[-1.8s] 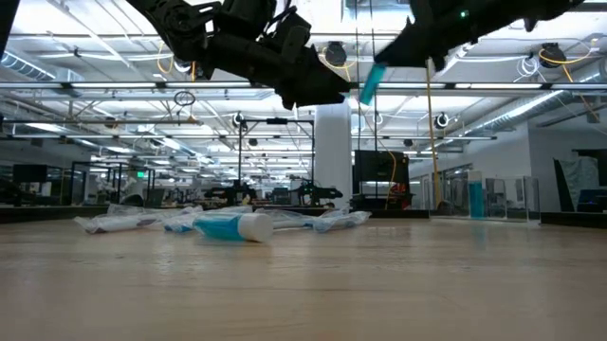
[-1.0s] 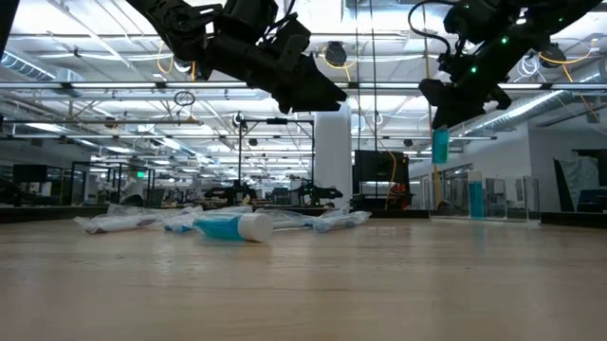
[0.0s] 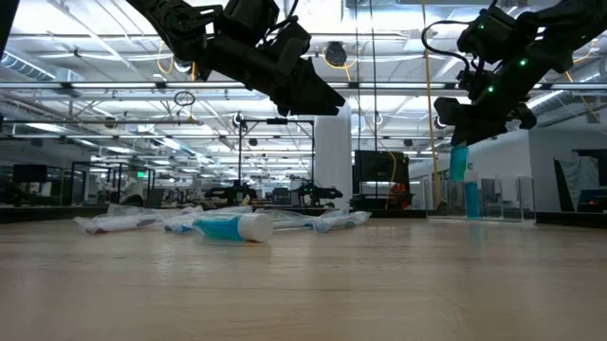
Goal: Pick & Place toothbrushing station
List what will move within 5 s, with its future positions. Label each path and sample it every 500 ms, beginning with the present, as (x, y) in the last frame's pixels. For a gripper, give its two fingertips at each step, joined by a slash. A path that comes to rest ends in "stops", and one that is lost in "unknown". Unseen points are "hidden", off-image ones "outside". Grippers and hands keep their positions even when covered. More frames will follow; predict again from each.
blue mouthwash bottle with white cap: (459, 158) (459, 159) (461, 159) (468, 159) (469, 167) (469, 175) (469, 181) (468, 187) (467, 192) stops
robot's right gripper: (457, 147)/(465, 148) (453, 145)/(460, 145) (456, 139)/(463, 139) (465, 142)/(473, 142) (464, 151)/(472, 151) (464, 158)/(472, 158) (464, 172)/(473, 172) (465, 176)/(473, 176) (464, 177)/(472, 178) (455, 176)/(469, 177) (454, 167)/(468, 168)

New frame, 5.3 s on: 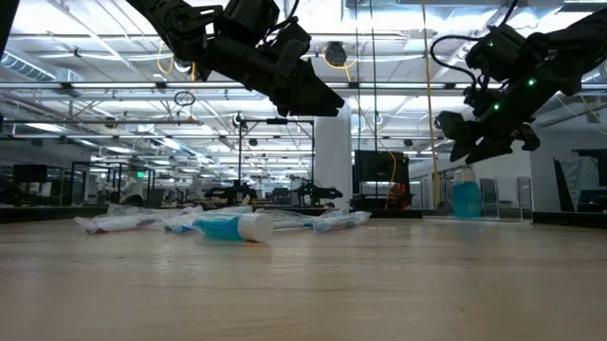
blue mouthwash bottle with white cap: (233, 226) (233, 226) (233, 226) (233, 226) (233, 226) (236, 226) (238, 226) (249, 215) (277, 157) (305, 100) (331, 66)
robot's left gripper: (338, 112)/(342, 104) (328, 126)/(331, 119) (259, 163)/(235, 155) (230, 175)/(198, 173) (233, 189)/(198, 190) (233, 234)/(196, 240) (230, 239)/(200, 242) (222, 241)/(201, 243) (225, 217)/(207, 218) (280, 154)/(269, 147) (332, 52)/(330, 46)
robot's right gripper: (453, 158)/(467, 160) (429, 113)/(439, 118) (414, 46)/(416, 57) (425, 2)/(418, 17) outside/(418, 14) outside/(418, 15) (426, 0)/(418, 17) outside/(418, 16) outside/(418, 16) outside/(418, 15) (416, 12)/(414, 27)

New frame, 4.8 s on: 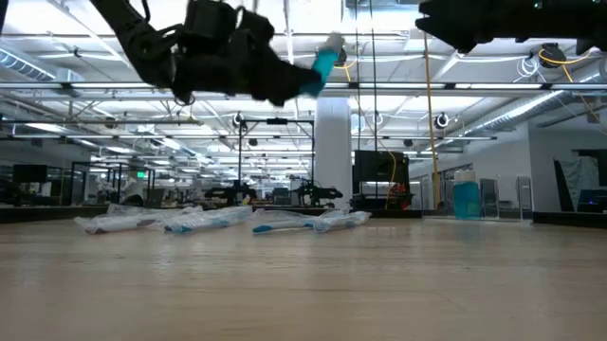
blue mouthwash bottle with white cap: (322, 65) (344, 66) (367, 66) (371, 78) (370, 89) (372, 82) (373, 78) (374, 78) (374, 78) (377, 82) (388, 97)
robot's left gripper: (324, 78)/(321, 72) (362, 71)/(361, 64) (374, 84)/(368, 73) (371, 99)/(366, 87) (370, 110)/(364, 98) (372, 102)/(365, 89) (374, 98)/(367, 85) (374, 98)/(367, 85) (374, 98)/(367, 85) (375, 99)/(369, 87) (390, 96)/(390, 77)
robot's right gripper: (421, 8)/(417, 23) (407, 23)/(406, 36) (404, 10)/(398, 21) (394, 46)/(383, 54) (408, 38)/(389, 51) (401, 39)/(384, 51) (403, 47)/(387, 57) (395, 43)/(385, 50) (396, 45)/(386, 51) (397, 49)/(390, 53) (404, 69)/(400, 72)

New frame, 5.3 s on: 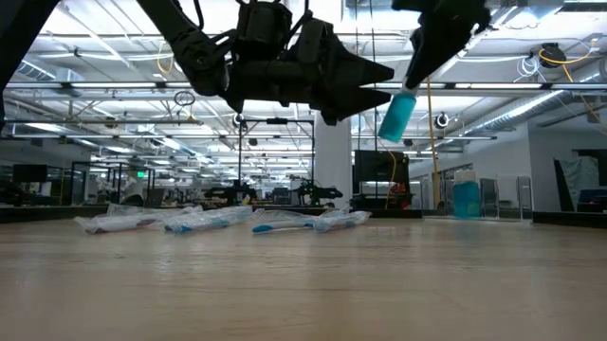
blue mouthwash bottle with white cap: (399, 110) (444, 120) (480, 131) (478, 141) (477, 151) (478, 159) (477, 167) (476, 175) (474, 179) stops
robot's right gripper: (413, 85)/(411, 87) (442, 102)/(446, 103) (477, 114)/(485, 114) (475, 125)/(483, 125) (475, 134)/(483, 134) (474, 142)/(482, 141) (473, 149)/(481, 148) (471, 156)/(479, 155) (469, 162)/(477, 161) stops

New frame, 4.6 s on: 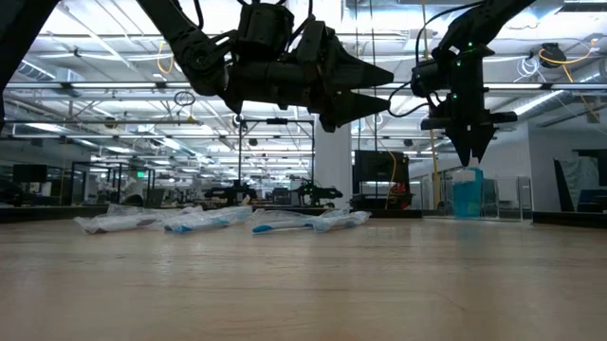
blue mouthwash bottle with white cap: (474, 181) (474, 181) (475, 182) (481, 185) (482, 190) stops
robot's left gripper: (389, 104)/(389, 79) (388, 106)/(389, 83) (388, 108)/(388, 84) (388, 109)/(388, 86) (388, 109)/(388, 86) (388, 109)/(388, 86) (388, 110)/(388, 87) (388, 110)/(388, 87) (388, 110)/(388, 87) (388, 111)/(388, 86) (286, 146)/(297, 146)
robot's right gripper: (471, 163)/(479, 162) (470, 163)/(478, 162) (470, 164)/(478, 163) (473, 166)/(481, 165) (476, 175)/(483, 174) (476, 176)/(486, 173) (473, 165)/(484, 163) (464, 140)/(473, 141) (439, 86)/(444, 92) (445, 13)/(432, 27) outside/(448, 10)

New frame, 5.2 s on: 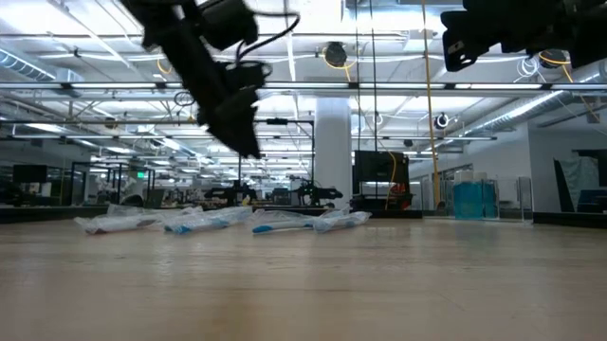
white and purple toothbrush: (114, 221) (114, 221) (107, 220) (104, 220) (105, 219) (138, 177) (264, 74) (311, 65) (324, 77) (324, 82) (324, 85)
robot's left gripper: (244, 157)/(256, 158) (124, 181)/(147, 189) (73, 218)/(108, 225) (68, 225)/(96, 230) (83, 228)/(89, 229) (149, 177)/(151, 177) (267, 76)/(267, 75) (314, 71)/(314, 69) (329, 82)/(329, 81) (328, 88)/(328, 86) (328, 88)/(328, 87)
robot's right gripper: outside/(447, 10) (452, 11)/(437, 24) (449, 17)/(435, 29) (448, 16)/(434, 28) (449, 15)/(434, 27) (448, 16)/(434, 28) (405, 37)/(402, 45) (360, 59)/(363, 70) (332, 51)/(335, 62) (332, 41)/(331, 55) (329, 45)/(330, 57)

